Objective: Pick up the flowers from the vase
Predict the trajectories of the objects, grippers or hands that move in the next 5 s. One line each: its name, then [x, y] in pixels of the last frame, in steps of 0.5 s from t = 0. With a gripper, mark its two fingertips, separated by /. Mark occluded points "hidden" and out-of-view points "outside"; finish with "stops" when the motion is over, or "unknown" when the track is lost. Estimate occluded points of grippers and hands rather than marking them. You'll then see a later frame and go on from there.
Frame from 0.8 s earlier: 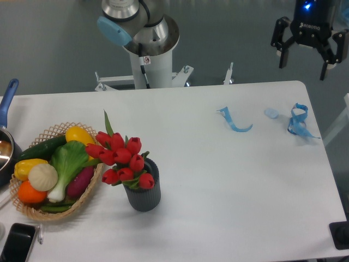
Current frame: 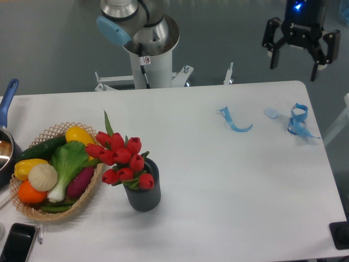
gripper: [314, 77]/[276, 67] [299, 85]/[259, 78] [286, 100]/[246, 93] [256, 130]/[219, 120] [216, 151]/[183, 134] [184, 160]/[155, 140] [162, 169]/[138, 146] [150, 171]/[127, 146] [149, 169]/[126, 145] [144, 170]/[121, 146] [139, 173]/[116, 149]

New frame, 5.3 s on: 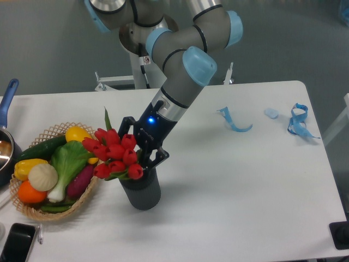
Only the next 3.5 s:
red tulip bouquet: [116, 157] [125, 158] [137, 143] [131, 136] [125, 130] [119, 123] [126, 114] [155, 102]
gripper: [133, 173]/[118, 157] [137, 171]/[128, 162] [149, 161]/[138, 151] [153, 148]/[141, 138] [138, 148]/[126, 138] [128, 145]/[116, 135] [137, 140]/[123, 130] [152, 125]/[137, 116]

